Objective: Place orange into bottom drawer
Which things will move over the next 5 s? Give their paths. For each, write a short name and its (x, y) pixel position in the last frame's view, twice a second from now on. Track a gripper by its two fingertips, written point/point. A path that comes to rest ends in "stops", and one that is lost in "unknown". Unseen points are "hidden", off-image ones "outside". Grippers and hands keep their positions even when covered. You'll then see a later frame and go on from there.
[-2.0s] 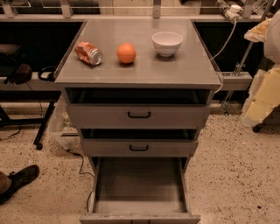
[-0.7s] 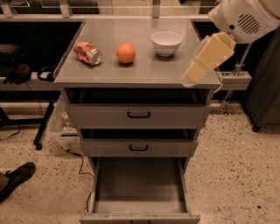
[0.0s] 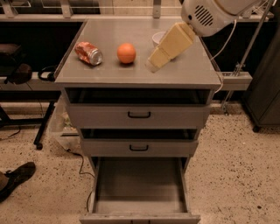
robot gripper: (150, 69)/(150, 64) (147, 72)/(147, 66) (139, 78)/(140, 71) (131, 76)/(135, 66) (126, 71)/(132, 59) (120, 66)/(127, 52) (112, 62)/(122, 47) (106, 60)/(118, 45) (103, 60)/(117, 45) (108, 57)/(116, 47) (110, 58)/(116, 50)

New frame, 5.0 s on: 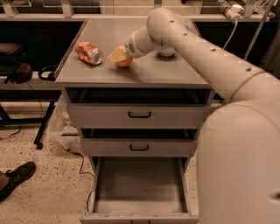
orange: (124, 56) (144, 46) (146, 66) (138, 96) (123, 127) (125, 138) (126, 150) (133, 165) (137, 172) (138, 176) (139, 181)
robot gripper: (110, 58)/(116, 50) (129, 50)/(135, 42) (130, 71)/(136, 61) (123, 102)/(129, 91) (110, 134)/(116, 122) (112, 146)/(118, 134) (114, 157)/(119, 146) (122, 170)/(127, 160) (127, 177)/(131, 167) (129, 180)/(133, 171) (131, 185)/(135, 176)

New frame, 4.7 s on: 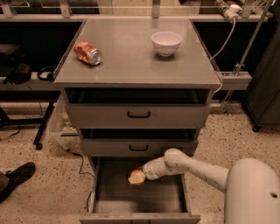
orange: (138, 177) (140, 183) (141, 189) (141, 191) (142, 193) (142, 193) (143, 193) (146, 194) stops
robot gripper: (130, 181)/(133, 172) (132, 188)/(135, 178) (134, 194)/(137, 183) (135, 197)/(137, 185) (135, 200)/(138, 186) (136, 201)/(138, 185) (136, 201)/(138, 185) (141, 208)/(143, 177) (145, 204)/(147, 174) (151, 198)/(153, 168) (158, 194)/(160, 164)

